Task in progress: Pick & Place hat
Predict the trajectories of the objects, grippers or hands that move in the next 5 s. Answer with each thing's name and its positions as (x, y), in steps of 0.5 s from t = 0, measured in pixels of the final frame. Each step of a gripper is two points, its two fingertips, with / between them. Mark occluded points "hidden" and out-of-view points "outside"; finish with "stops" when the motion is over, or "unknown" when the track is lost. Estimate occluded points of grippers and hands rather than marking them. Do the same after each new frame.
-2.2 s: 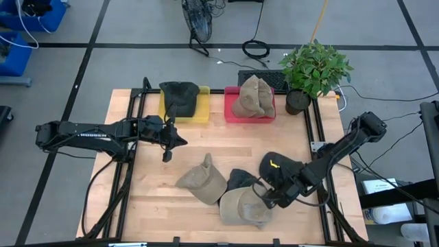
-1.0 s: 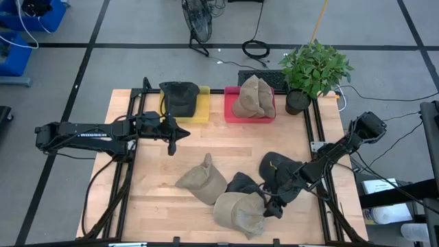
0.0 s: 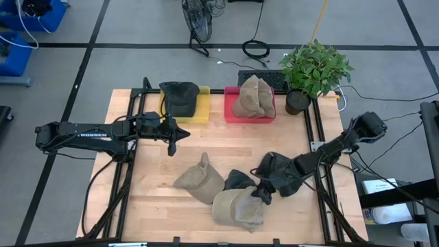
light beige cap: (238, 209) (254, 186) (245, 151) (239, 134) (236, 128) (232, 125) (230, 115) (222, 107) (208, 105) stops
dark navy cap: (240, 187) (242, 176) (246, 170) stops
charcoal black cap: (281, 174) (287, 169) (289, 164) stops
robot's left gripper: (191, 134)/(191, 134) (194, 133)/(194, 133) (212, 127)/(212, 127) (228, 117)/(229, 123) (243, 110)/(247, 123) (243, 118)/(246, 126) (235, 118)/(236, 118) (220, 107)/(220, 107) (206, 104)/(206, 105) stops
robot's right gripper: (251, 196)/(252, 194) (261, 171)/(261, 171) (243, 141)/(243, 141) (245, 124)/(245, 124) (241, 119)/(241, 119) (240, 121)/(240, 121) (240, 121)/(240, 115) (242, 116)/(245, 107) (227, 110)/(231, 103) (217, 108)/(219, 96) (214, 110)/(214, 105)

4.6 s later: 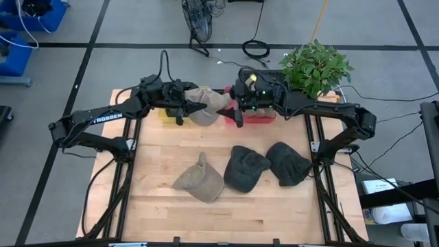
light beige cap: (206, 106) (207, 107) (208, 108) (213, 103) (220, 95) (227, 87) (235, 84) (235, 88) (234, 94) stops
robot's left gripper: (207, 104)/(207, 105) (208, 102)/(208, 104) (210, 104)/(210, 107) (204, 88)/(205, 97) (189, 84)/(192, 90) (185, 91)/(185, 92) (182, 88)/(182, 89) (179, 85)/(179, 85) stops
robot's right gripper: (216, 111)/(217, 98) (214, 108)/(214, 106) (214, 108)/(214, 107) (216, 103)/(216, 103) (218, 97)/(218, 96) (223, 90)/(223, 90) (235, 84)/(235, 84) (237, 90)/(237, 90) (234, 97)/(235, 97) (239, 98)/(244, 95) (240, 100)/(247, 96)

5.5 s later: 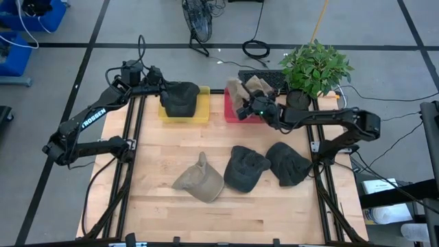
light beige cap: (237, 97) (240, 99) (245, 99) stops
robot's left gripper: (179, 85)/(180, 86) (180, 83)/(180, 84) (180, 84)/(180, 84) (180, 84)/(180, 85) (180, 85)/(181, 86) (180, 86)/(181, 87) (182, 88)/(182, 89) (194, 106)/(194, 107) (199, 132)/(199, 132) (196, 139)/(196, 139) (191, 148)/(191, 148)
robot's right gripper: (243, 98)/(249, 95) (244, 106)/(250, 103) (250, 103)/(254, 102) (254, 104)/(258, 103) (241, 95)/(242, 95) (243, 107)/(249, 106) (252, 106)/(261, 102) (261, 116)/(266, 112) (250, 143)/(250, 142) (244, 142)/(244, 142) (243, 153)/(243, 153)

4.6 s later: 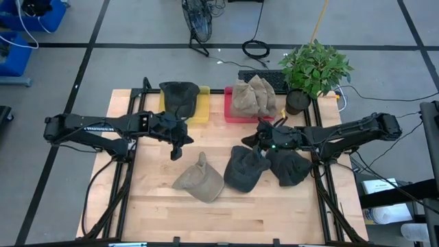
dark navy cap: (246, 169) (246, 169) (246, 169) (245, 169) (244, 169) (240, 167) (238, 160) (235, 153) (230, 148) (226, 146) (227, 141)
robot's left gripper: (194, 141)/(194, 141) (190, 150)/(190, 150) (191, 151)/(191, 152) (192, 151)/(191, 152) (194, 149)/(194, 150) (196, 145)/(196, 146) (199, 141)/(199, 142) (202, 135)/(202, 137) (204, 130)/(204, 141) (213, 125)/(214, 139) (218, 130)/(218, 137)
robot's right gripper: (241, 140)/(241, 140) (253, 158)/(253, 158) (265, 169)/(266, 168) (267, 171)/(275, 169) (261, 166)/(271, 164) (254, 163)/(259, 161) (252, 153)/(252, 153) (242, 143)/(242, 143) (237, 138)/(237, 138) (234, 138)/(234, 138) (237, 133)/(237, 132)

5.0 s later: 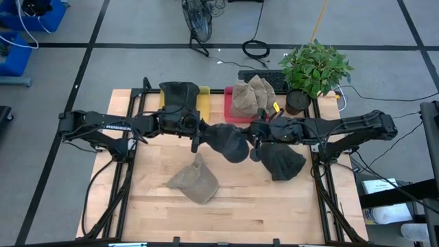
dark navy cap: (227, 141) (222, 134) (195, 120) (186, 101) (185, 93) (182, 95) stops
robot's left gripper: (218, 130)/(218, 137) (216, 125)/(216, 125) (192, 108)/(192, 108) (190, 89)/(190, 89) (190, 88)/(190, 88) (178, 87)/(179, 88) (173, 85)/(174, 86) (172, 82)/(177, 87) (162, 68)/(171, 75) (175, 81)/(175, 81) (191, 121)/(191, 121)
robot's right gripper: (237, 133)/(237, 132) (242, 126)/(243, 123) (242, 125)/(246, 118) (237, 127)/(241, 121) (238, 115)/(242, 110) (239, 110)/(243, 105) (238, 107)/(243, 103) (238, 108)/(243, 104) (239, 110)/(243, 106) (239, 116)/(243, 112) (240, 132)/(242, 127)

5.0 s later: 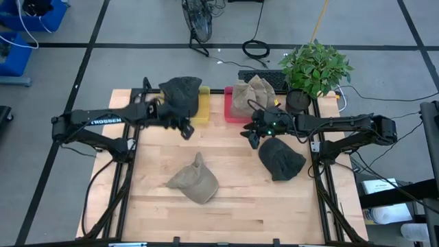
khaki cap: (195, 180) (195, 180) (195, 180) (195, 180) (195, 181) (195, 181) (195, 181) (193, 182) (188, 182) (186, 170) (191, 176)
robot's left gripper: (191, 121)/(191, 121) (188, 138)/(189, 138) (173, 148)/(173, 148) (179, 162)/(181, 168) (186, 151)/(193, 159) (171, 169)/(181, 176) (174, 179)/(181, 187) (177, 182)/(180, 187) (173, 182)/(173, 183) (179, 171)/(179, 171) (181, 171)/(181, 172)
robot's right gripper: (240, 132)/(242, 127) (237, 143)/(237, 143) (220, 151)/(220, 151) (230, 163)/(230, 163) (243, 166)/(243, 165) (239, 157)/(239, 157) (237, 157)/(237, 157) (233, 157)/(233, 157) (224, 156)/(225, 155) (215, 158)/(216, 147) (202, 165)/(198, 150)

